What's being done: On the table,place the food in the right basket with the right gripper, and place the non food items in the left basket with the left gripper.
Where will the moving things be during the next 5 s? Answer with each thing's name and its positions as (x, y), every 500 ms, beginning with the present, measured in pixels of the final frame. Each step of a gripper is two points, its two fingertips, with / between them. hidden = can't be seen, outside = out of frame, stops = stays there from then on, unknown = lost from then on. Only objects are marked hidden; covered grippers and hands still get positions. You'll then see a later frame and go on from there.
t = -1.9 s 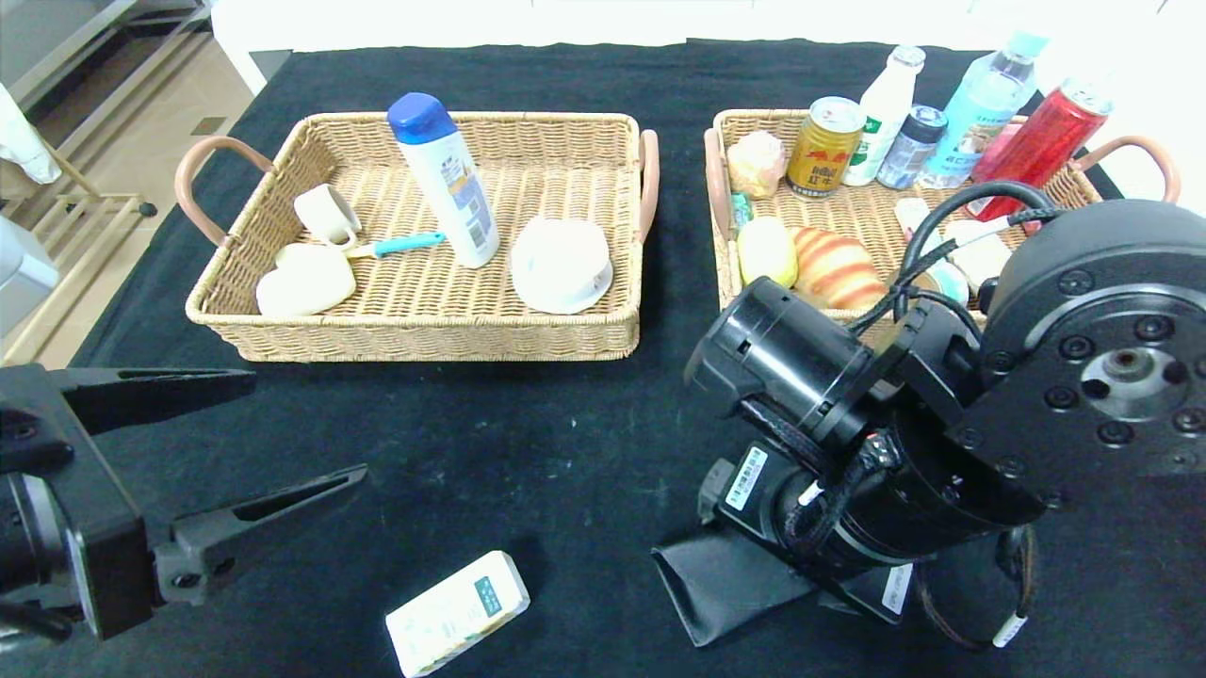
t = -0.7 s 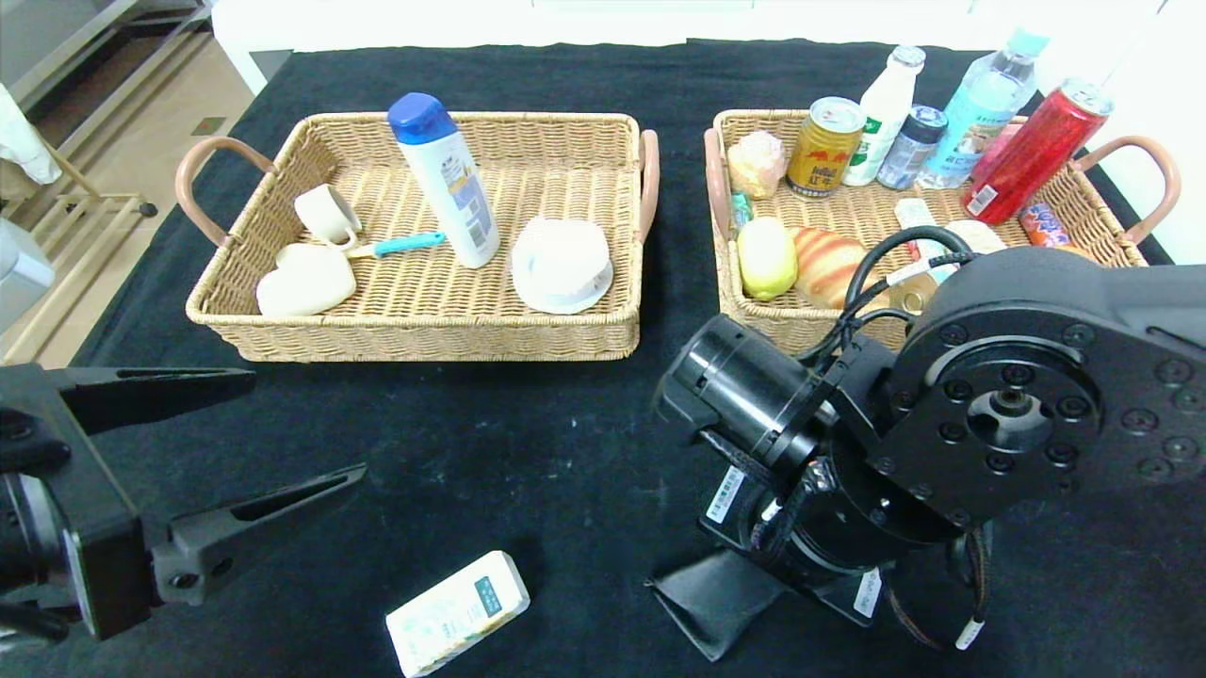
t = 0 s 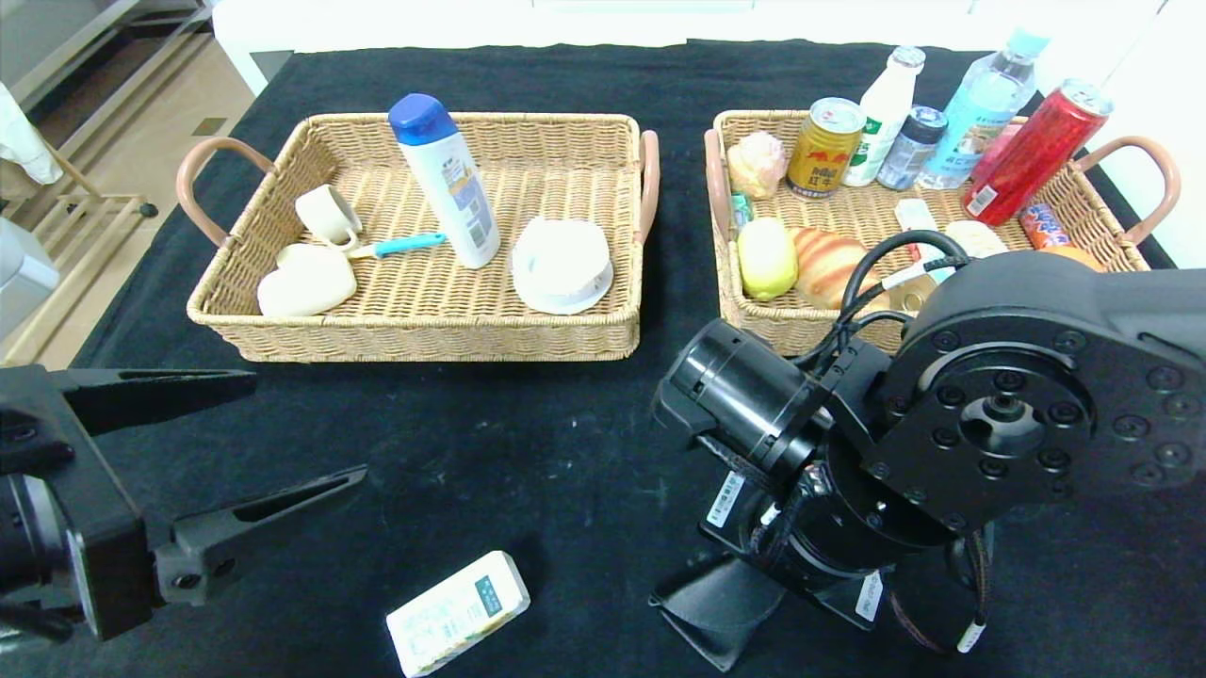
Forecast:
black glasses case: (769, 550) (769, 527) (771, 471) (721, 458) (667, 450) (626, 453) (610, 477) (603, 488) stops
left gripper: (256, 379)/(367, 471) (258, 379)/(369, 471) (260, 379)/(369, 471) (258, 370)/(371, 458) (229, 345)/(346, 429) (204, 327)/(325, 408) (195, 324)/(316, 407) (192, 323)/(313, 409) (198, 326)/(319, 412) (199, 325)/(320, 409) (208, 329)/(328, 412)
right gripper: (748, 533)/(786, 569) (748, 510)/(789, 539) (746, 465)/(795, 471) (695, 470)/(746, 464) (641, 469)/(691, 458) (599, 473)/(648, 460) (581, 493)/(630, 479) (570, 503)/(621, 489) (563, 505)/(629, 488) (544, 502)/(646, 477) (563, 512)/(674, 468)

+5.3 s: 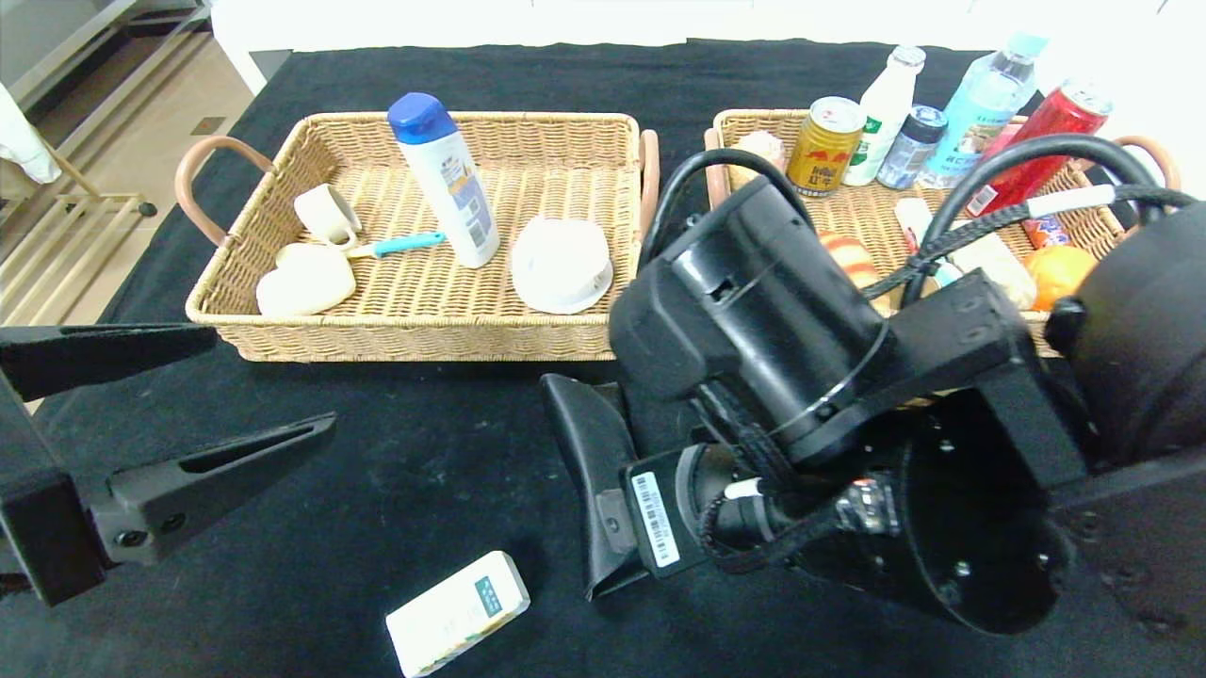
left gripper: (217, 333)/(335, 416) (253, 349)/(370, 430) (269, 351)/(388, 431) (280, 358)/(398, 437) (295, 385)/(408, 462) (361, 425)/(459, 504) (477, 411)/(564, 473) (565, 407)/(650, 447) (549, 440)/(659, 441) (545, 451)/(664, 447) (543, 464)/(666, 458)
right gripper: (592, 524)/(693, 463) (720, 518)/(811, 450) (864, 543)/(929, 451) (960, 543)/(1011, 442) (984, 533)/(1033, 430) (989, 539)/(1036, 432) (992, 536)/(1040, 428) (995, 534)/(1043, 427) (993, 539)/(1040, 432) (990, 543)/(1037, 435) (986, 548)/(1033, 438)

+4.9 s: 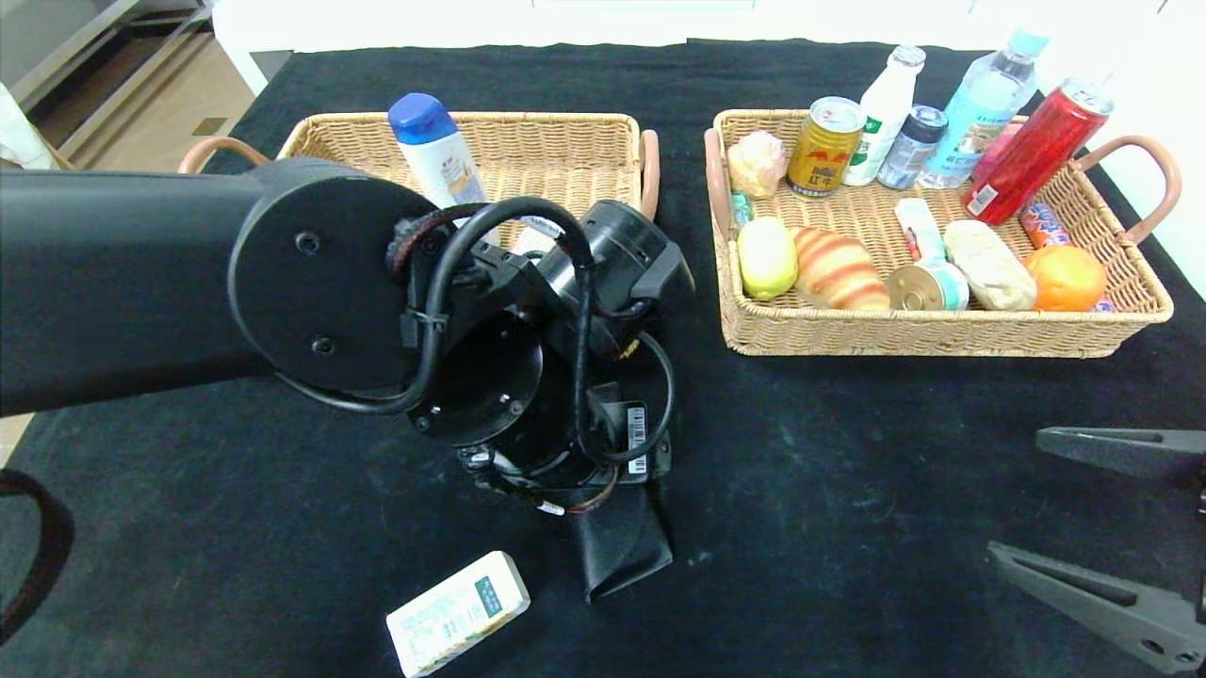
black glasses case: (607, 486) (607, 486) (603, 485) (597, 481) (596, 480) (594, 476) (586, 466) (559, 450) (539, 353) (540, 259) (545, 204)
left gripper: (543, 461)/(667, 456) (545, 470)/(661, 466) (563, 478)/(639, 476) (574, 480)/(624, 478) (577, 480)/(620, 478) (575, 476)/(618, 474) (567, 461)/(612, 461) (543, 420)/(594, 426) (521, 325)/(574, 331) (520, 239)/(572, 245) (528, 190)/(575, 193)

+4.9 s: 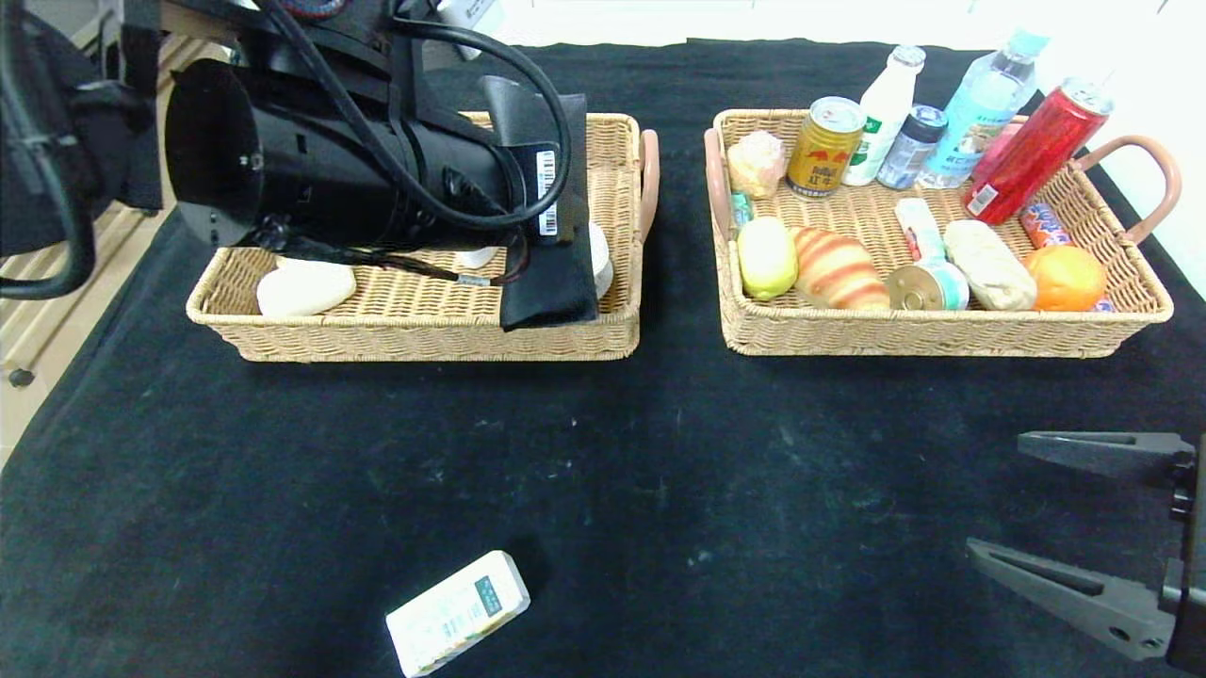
black glasses case: (545, 205) (549, 197) (554, 188) (590, 225) (601, 237) stops
left gripper: (528, 190)/(575, 194) (532, 186)/(579, 190) (537, 182)/(584, 186) (519, 177)/(601, 191) (511, 185)/(612, 207) (523, 199)/(611, 239) (493, 301)/(579, 368) (428, 414)/(525, 496) (399, 493)/(494, 599) (399, 543)/(490, 655) (408, 556)/(487, 659)

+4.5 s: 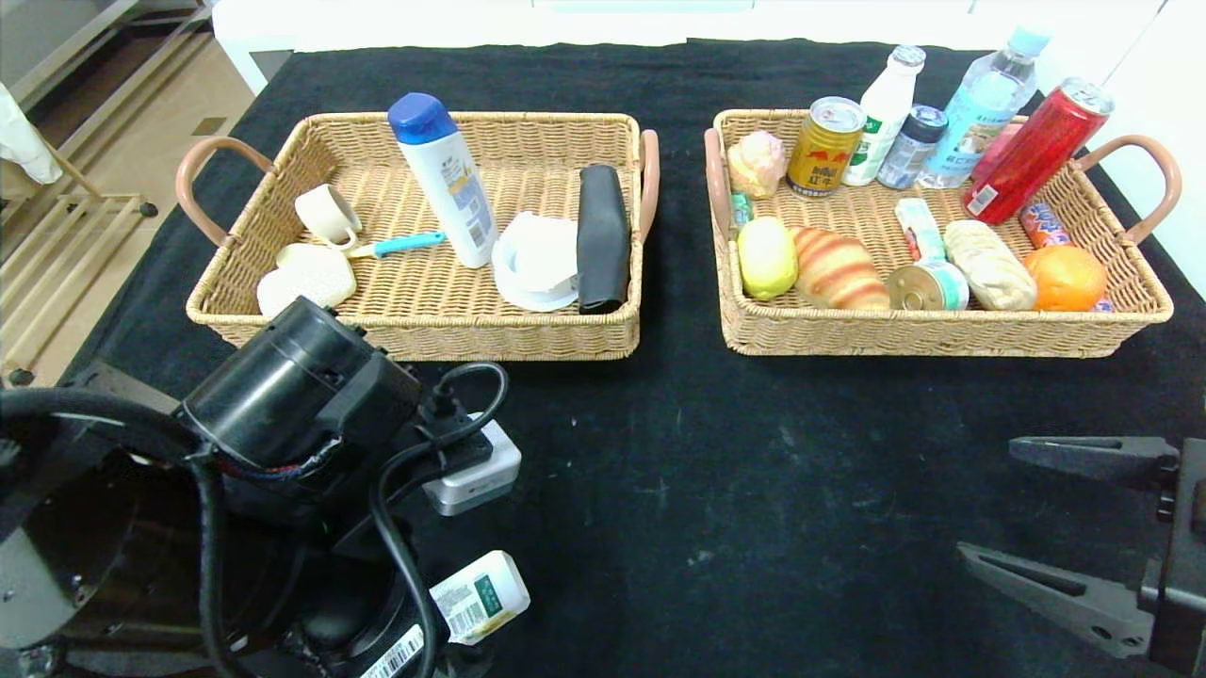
white drink carton: (458, 614) (458, 614) (458, 614) (459, 613) (462, 608) (472, 598) (569, 525) (667, 452) (733, 441) (783, 462) (821, 479)
left gripper: (399, 546)/(490, 659) (408, 556)/(487, 658) (417, 566)/(483, 658) (426, 574)/(481, 655) (434, 574)/(482, 646) (447, 570)/(489, 632) (542, 508)/(596, 555) (637, 446)/(703, 479) (702, 440)/(772, 465) (753, 461)/(821, 483) (790, 479)/(859, 497)
right gripper: (957, 548)/(1008, 446) (957, 547)/(1009, 447) (957, 547)/(1009, 448) (958, 546)/(1011, 448) (963, 546)/(1015, 445) (968, 544)/(1021, 441) (980, 507)/(1039, 414) (993, 470)/(1057, 387) (1010, 448)/(1079, 370) (1031, 434)/(1105, 358) (1045, 424)/(1122, 349)

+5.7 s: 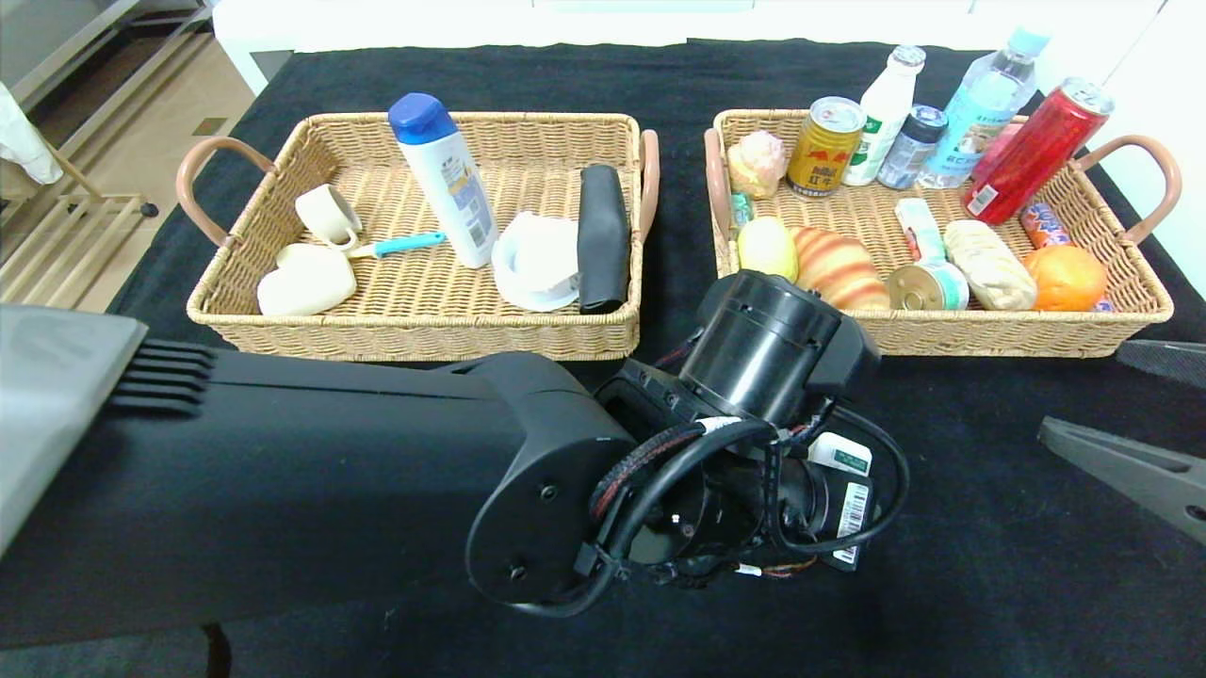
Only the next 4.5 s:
left gripper: (791, 490)/(865, 507) (760, 477)/(863, 531) (673, 461)/(808, 545) (599, 454)/(712, 578) (557, 457)/(634, 591) (524, 451)/(602, 571) (517, 444)/(597, 560) (506, 431)/(587, 544) (492, 421)/(575, 536) (477, 412)/(563, 533)
right gripper: (1040, 426)/(1116, 352) (1064, 413)/(1140, 341) (1064, 402)/(1142, 338) (1036, 407)/(1118, 349) (1013, 417)/(1093, 360) (973, 420)/(1060, 378) (924, 412)/(1027, 392) (861, 414)/(974, 395) (785, 444)/(902, 441) (767, 463)/(886, 471)

